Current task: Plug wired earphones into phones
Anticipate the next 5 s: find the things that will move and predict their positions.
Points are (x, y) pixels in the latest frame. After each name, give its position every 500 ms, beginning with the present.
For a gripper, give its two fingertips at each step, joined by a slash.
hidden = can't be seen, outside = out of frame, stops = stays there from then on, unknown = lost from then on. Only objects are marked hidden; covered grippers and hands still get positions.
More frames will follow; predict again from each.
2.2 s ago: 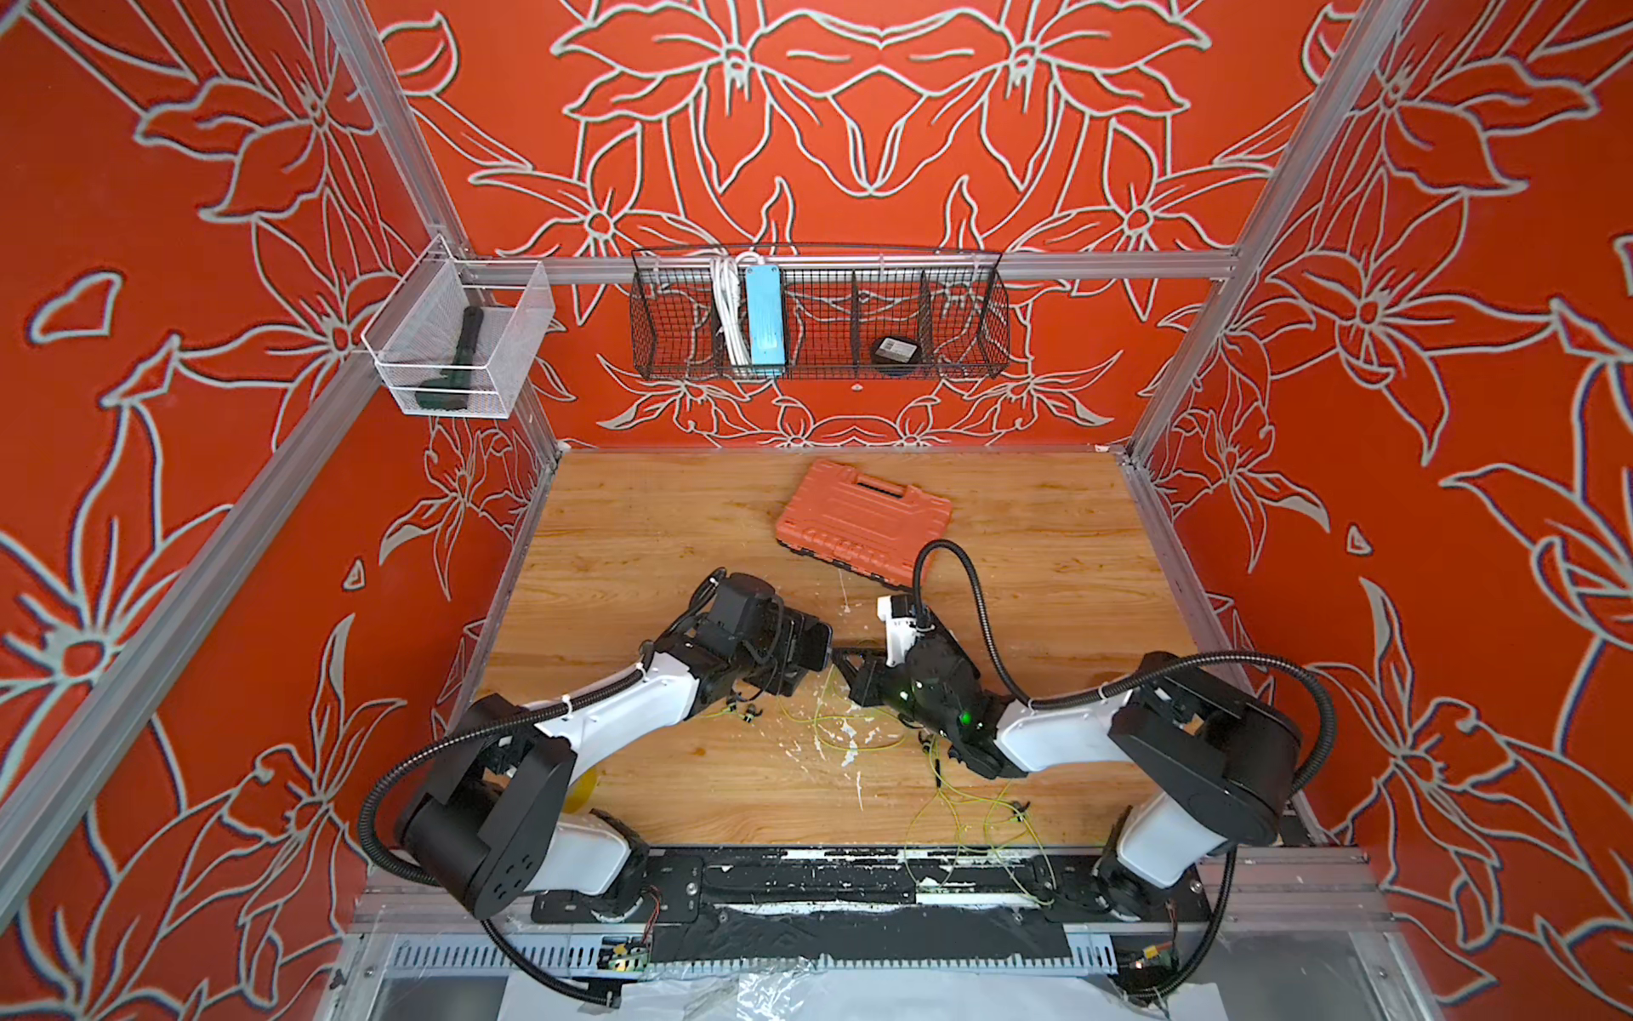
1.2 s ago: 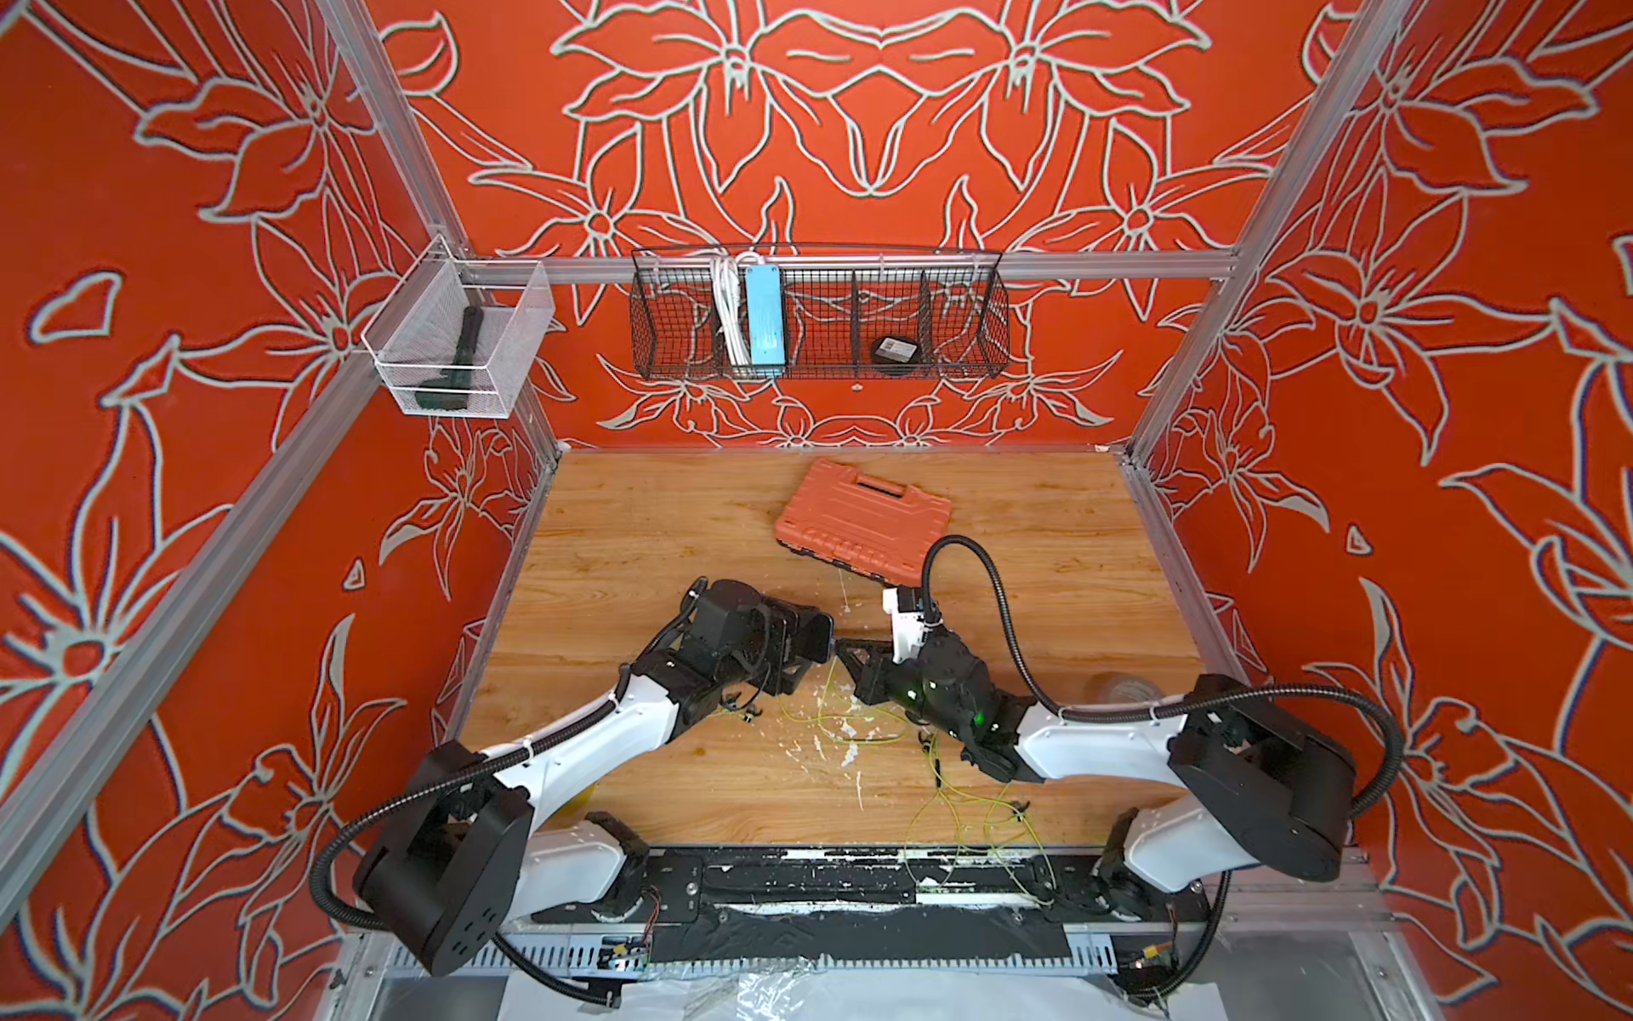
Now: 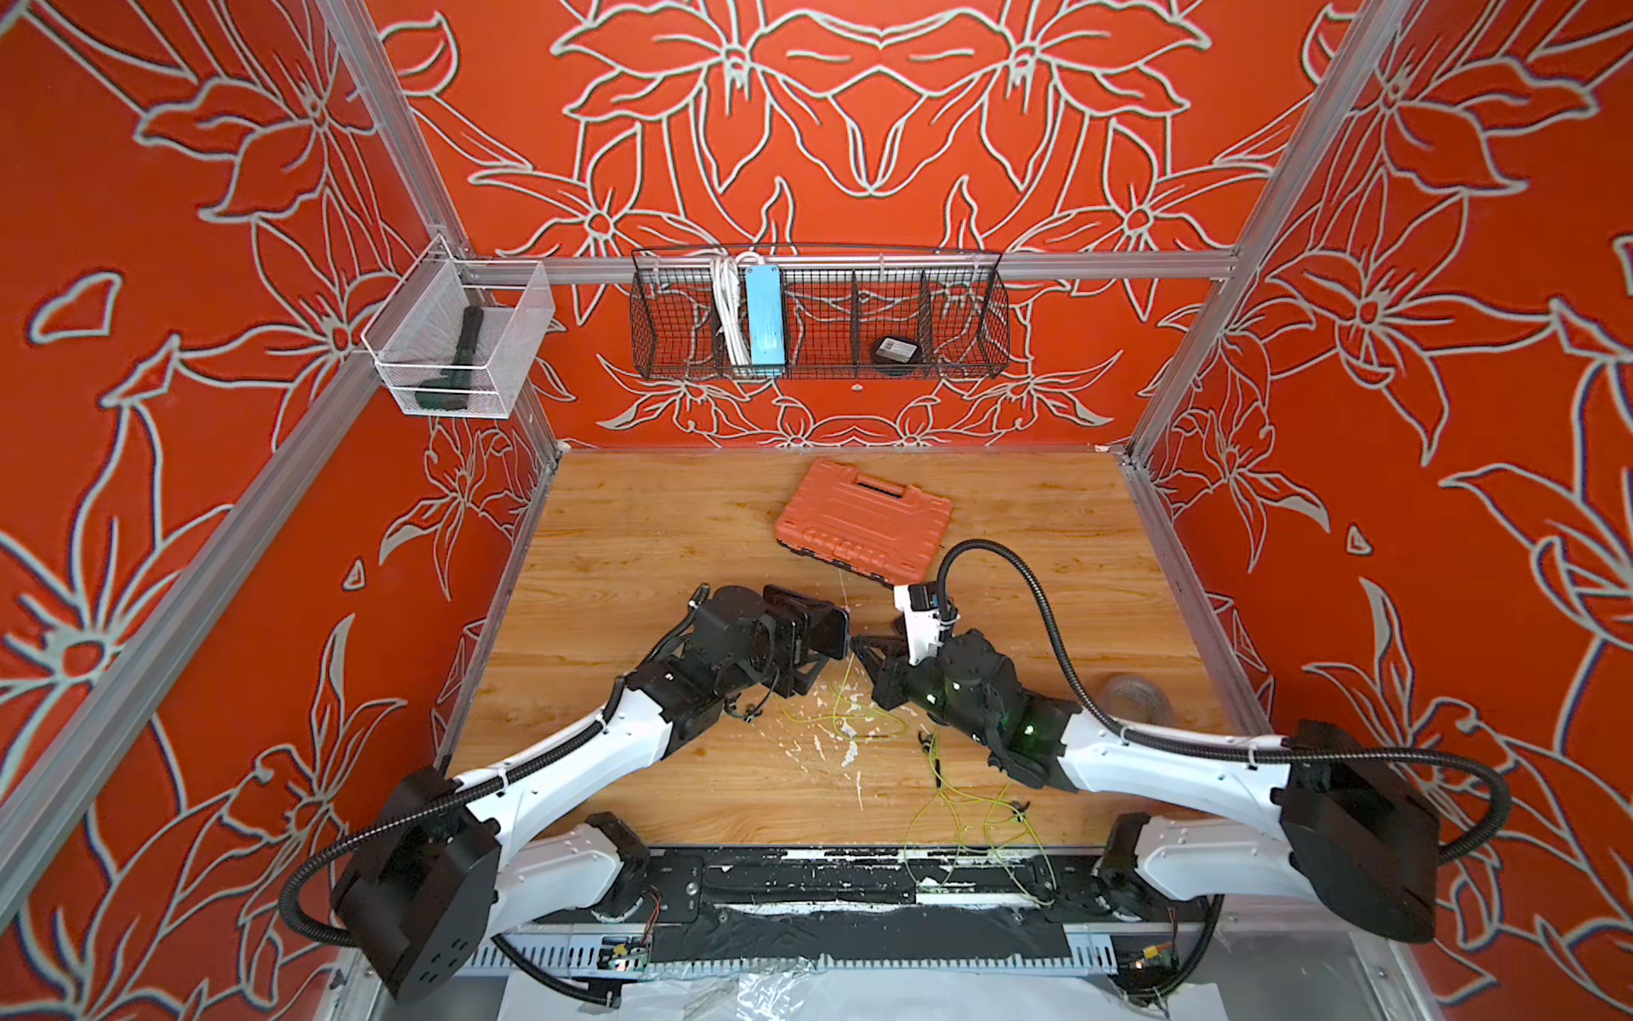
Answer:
robot's left gripper: (828, 654)/(833, 609) (825, 655)/(830, 610) (823, 654)/(830, 609) (827, 654)/(833, 609) (833, 654)/(839, 609) (838, 654)/(844, 609) (842, 658)/(849, 613) (834, 652)/(841, 607) (829, 659)/(838, 614) (819, 670)/(840, 629) (798, 667)/(823, 632)
robot's right gripper: (852, 641)/(855, 640) (848, 641)/(851, 640) (843, 640)/(846, 639) (847, 641)/(849, 639) (856, 637)/(859, 636) (864, 637)/(866, 635) (870, 639)/(873, 638) (855, 635)/(858, 634) (851, 638)/(862, 634) (904, 639)/(952, 626) (1046, 594)/(1107, 611)

